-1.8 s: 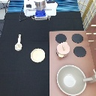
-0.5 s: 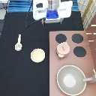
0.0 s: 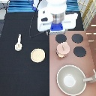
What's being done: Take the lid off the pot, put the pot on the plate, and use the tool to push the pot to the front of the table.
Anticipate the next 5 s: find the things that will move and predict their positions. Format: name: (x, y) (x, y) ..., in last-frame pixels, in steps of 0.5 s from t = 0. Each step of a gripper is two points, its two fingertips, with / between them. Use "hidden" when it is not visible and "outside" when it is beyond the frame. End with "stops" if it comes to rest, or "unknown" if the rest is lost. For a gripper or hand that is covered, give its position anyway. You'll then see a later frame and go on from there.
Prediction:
pink pot lid: (63, 48) (63, 48) (63, 48) (64, 48) (64, 48) (64, 48) (64, 46) (63, 43) (62, 35) (60, 33) (60, 35)
gripper: (49, 34)/(63, 33) (54, 46)/(67, 44) (58, 49)/(69, 48) (60, 47)/(70, 47) (59, 47)/(70, 47) (63, 47)/(66, 47) (63, 47)/(64, 47) (62, 40)/(64, 40) (61, 32)/(62, 32) (59, 32)/(60, 32) (59, 33)/(60, 33)

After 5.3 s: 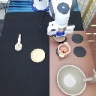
pink pot with cream handles: (64, 50) (64, 50) (64, 50) (64, 50) (64, 50) (64, 50) (64, 50) (64, 50) (64, 50) (63, 50) (62, 49)
gripper: (59, 36)/(60, 36) (61, 36)/(61, 36) (61, 32)/(67, 31) (59, 32)/(70, 31) (58, 36)/(70, 35) (56, 42)/(67, 42) (52, 47)/(63, 47) (52, 48)/(62, 48) (52, 49)/(61, 49) (53, 49)/(60, 49) (56, 49)/(58, 49)

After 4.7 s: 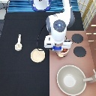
pink pot with cream handles: (63, 50) (62, 49) (59, 48) (55, 48) (46, 47) (39, 47) (36, 49) (37, 51) (37, 53) (37, 55) (38, 54)
gripper: (54, 49)/(59, 49) (56, 49)/(58, 49) (55, 49)/(56, 50) (48, 48)/(50, 48) (39, 47)/(41, 47) (31, 47)/(33, 47) (29, 48)/(31, 48) (31, 52)/(32, 52) (31, 54)/(32, 54) (31, 55)/(33, 55) (32, 55)/(33, 55)

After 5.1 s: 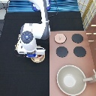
gripper: (32, 55)/(33, 55) (29, 53)/(35, 53) (25, 48)/(35, 48) (18, 44)/(29, 44) (8, 37)/(20, 37) (1, 30)/(14, 31) (3, 28)/(15, 29) (8, 29)/(18, 30) (10, 32)/(20, 33) (11, 36)/(21, 37) (14, 39)/(23, 39)

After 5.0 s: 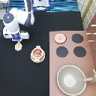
cream slotted spatula: (19, 43) (19, 43) (18, 43) (16, 43) (18, 37) (22, 32) (30, 30) (35, 28) (37, 29) (38, 33) (38, 37)
gripper: (14, 39)/(23, 39) (14, 39)/(23, 39) (15, 39)/(20, 39) (16, 39)/(18, 39) (18, 34)/(20, 34) (21, 28)/(24, 28) (29, 26)/(31, 26) (34, 24)/(37, 24) (36, 25)/(38, 25) (37, 30)/(39, 30) (37, 35)/(39, 35)

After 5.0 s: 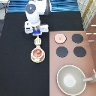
pink pot with cream handles: (38, 54) (37, 56) (37, 62) (36, 69) (35, 74) (34, 80) (34, 85) (34, 89) (34, 92) stops
round cream plate: (38, 56) (38, 58) (38, 63) (37, 69) (36, 74) (35, 80) (35, 84) (35, 88) (35, 91) stops
cream slotted spatula: (38, 37) (38, 43) (38, 47) (37, 53) (36, 58) (35, 63) (34, 67) (34, 72) (34, 72) (35, 66) (36, 64)
gripper: (37, 35)/(39, 35) (37, 40)/(39, 40) (37, 45)/(39, 45) (36, 49)/(39, 49) (35, 54)/(38, 53) (34, 58)/(36, 58) (33, 62)/(35, 62) (33, 66)/(36, 66) (33, 68)/(35, 67) (32, 62)/(34, 62) (33, 58)/(36, 58)

